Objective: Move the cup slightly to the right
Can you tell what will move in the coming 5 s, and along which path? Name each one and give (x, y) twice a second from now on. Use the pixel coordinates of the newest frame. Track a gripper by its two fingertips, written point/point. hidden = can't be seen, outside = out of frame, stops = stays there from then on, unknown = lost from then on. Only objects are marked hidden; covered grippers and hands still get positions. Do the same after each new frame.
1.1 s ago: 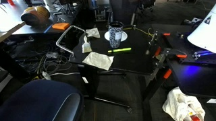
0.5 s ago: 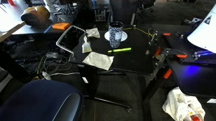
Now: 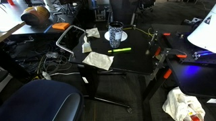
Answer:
gripper: outside outside outside outside outside outside outside/(122, 3) (108, 11)/(119, 14) (107, 17)/(117, 20) (107, 19)/(117, 21) (106, 19)/(117, 22)

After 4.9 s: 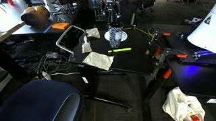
black-and-white patterned cup: (115, 35) (115, 35) (115, 35) (115, 35) (116, 35) (112, 34) (108, 34) (103, 33) (100, 31) stops
yellow highlighter: (119, 50) (119, 50) (119, 50) (119, 50) (119, 50) (121, 52) (122, 53) stops
gripper: (107, 19)/(117, 22) (107, 20)/(117, 23) (108, 22)/(118, 25) (109, 26)/(118, 28) (111, 29)/(114, 30) (111, 30)/(112, 30) (106, 28)/(107, 28) (100, 25)/(101, 25) (98, 24)/(98, 24) (95, 22)/(97, 24) (95, 18)/(100, 23)

